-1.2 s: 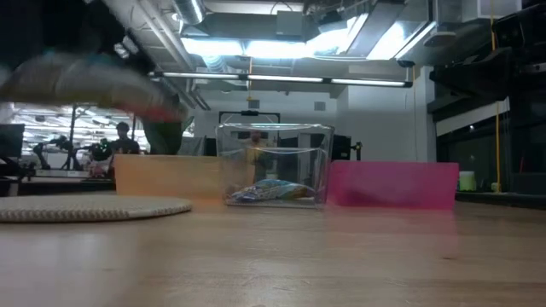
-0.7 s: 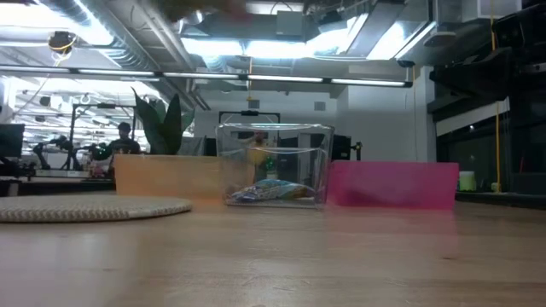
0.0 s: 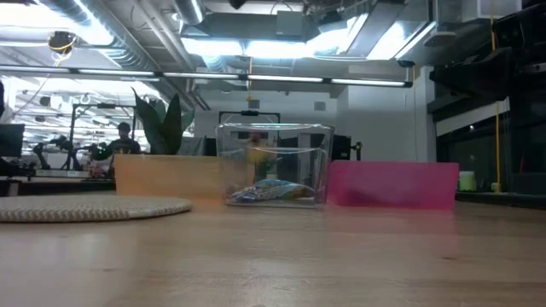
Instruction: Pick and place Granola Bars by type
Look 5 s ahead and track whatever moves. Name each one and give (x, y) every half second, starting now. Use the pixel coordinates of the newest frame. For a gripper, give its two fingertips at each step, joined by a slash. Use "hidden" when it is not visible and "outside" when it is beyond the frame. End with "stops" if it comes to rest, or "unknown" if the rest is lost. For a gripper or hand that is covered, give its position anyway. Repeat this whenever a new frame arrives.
granola bar with red-ended wrapper: hidden (285, 18) (338, 39) (356, 88) (358, 132) (360, 171) (362, 196) stops
robot's left gripper: outside (301, 25)/(303, 18) (347, 46)/(350, 41) (368, 95)/(371, 92) (362, 134)/(365, 132) (363, 150)/(368, 147) (359, 117)/(367, 107) (305, 0)/outside (225, 18)/(221, 4) (171, 44)/(165, 29) (156, 76)/(149, 65)

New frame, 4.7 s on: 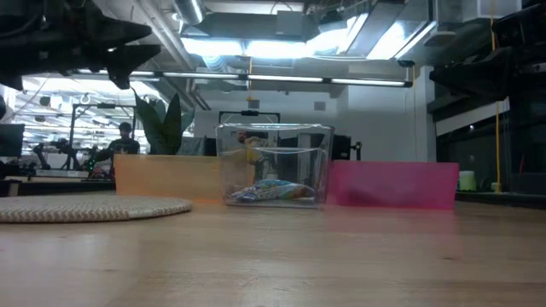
robot's left gripper: (161, 48)/(152, 32) (152, 85)/(144, 76) (152, 91)/(143, 84) stops

